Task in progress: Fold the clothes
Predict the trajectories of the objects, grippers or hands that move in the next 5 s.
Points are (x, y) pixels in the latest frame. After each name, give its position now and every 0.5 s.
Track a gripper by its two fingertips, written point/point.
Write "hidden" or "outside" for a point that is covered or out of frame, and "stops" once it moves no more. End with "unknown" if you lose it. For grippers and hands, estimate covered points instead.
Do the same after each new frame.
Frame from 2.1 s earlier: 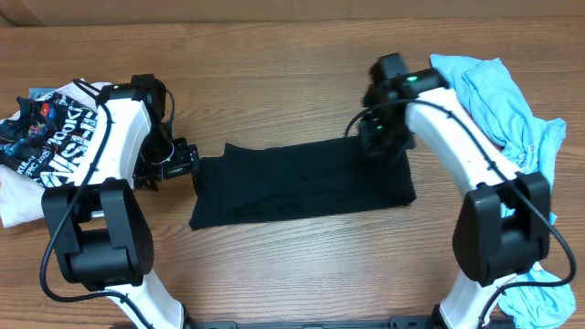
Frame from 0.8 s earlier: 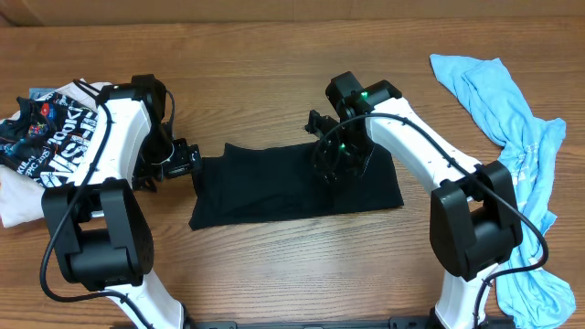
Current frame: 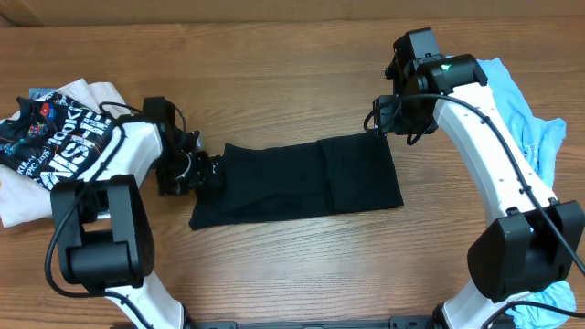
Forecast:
black garment: (298, 181) (289, 178) (239, 169) (240, 164) (254, 171) (256, 169) (258, 167) (256, 165) (256, 165) (256, 165) (256, 176)
robot's left gripper: (189, 191)/(226, 184) (215, 193)/(215, 193) (146, 145)/(146, 144) (214, 142)/(215, 142) (261, 165)/(264, 165) (272, 158)/(276, 159) (283, 156)/(302, 160) (270, 133)/(293, 138) (221, 103)/(244, 105) (219, 126)/(241, 128) (204, 165)/(217, 167)
robot's right gripper: (377, 128)/(405, 127) (378, 129)/(405, 128) (378, 131)/(406, 130) (379, 135)/(407, 133) (380, 136)/(407, 135) (380, 137)/(407, 135) (380, 137)/(407, 135) (372, 139)/(400, 136) (300, 144)/(310, 140) (260, 180)/(270, 175) (305, 170)/(318, 167)

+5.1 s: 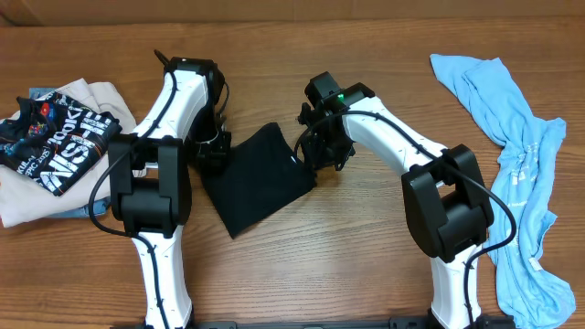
black garment: (256, 178) (261, 180) (260, 181) (259, 184) (257, 186) (208, 166) (127, 131) (72, 126) (53, 133) (47, 136) (44, 137)
robot's left gripper: (203, 174)/(215, 175) (202, 155)/(222, 154) (216, 121)/(253, 132) (229, 131)/(260, 144) (257, 156)/(258, 156) (196, 128)/(197, 128) (109, 100)/(110, 100) (31, 97)/(34, 97) outside/(24, 119) (4, 121)/(6, 120) (17, 111)/(17, 111)
robot's right gripper: (309, 169)/(322, 165) (330, 161)/(348, 157) (329, 149)/(348, 144) (328, 149)/(348, 145) (328, 150)/(347, 145) (328, 150)/(347, 146) (328, 152)/(348, 147) stops

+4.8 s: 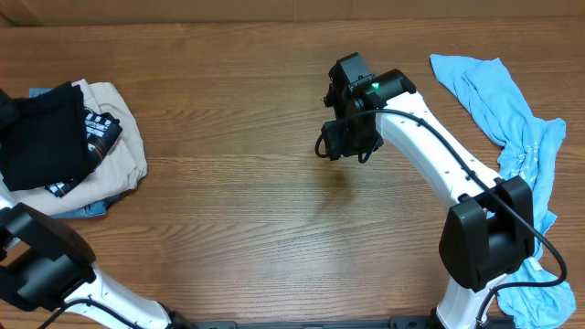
robot's left gripper: (6, 116)/(6, 116) (18, 98)/(34, 88) outside/(35, 55) (119, 57)/(166, 53) (167, 80)/(214, 84) (159, 132)/(212, 136) (103, 220)/(171, 220) (124, 202)/(184, 203) stops
robot's right gripper: (330, 154)/(350, 150) (331, 157)/(351, 153) (327, 153)/(351, 148) (325, 99)/(367, 96) (361, 74)/(402, 76) (369, 94)/(411, 101) (375, 94)/(419, 100) (422, 106)/(478, 109) (434, 167)/(491, 170) (433, 163)/(490, 164) (422, 145)/(479, 135)

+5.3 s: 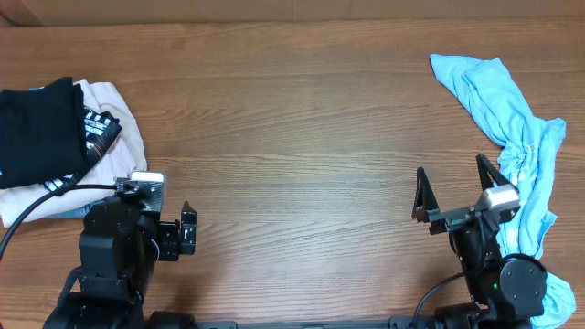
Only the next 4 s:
robot's left gripper: (126, 202)/(186, 205) (126, 202)/(186, 205) (126, 202)/(186, 205) (126, 202)/(186, 205) (138, 215)/(194, 218) (153, 187)/(206, 190) (162, 191)/(213, 196) stops
robot's right gripper: (421, 169)/(477, 157) (424, 179)/(478, 173) (414, 187)/(464, 181) stops

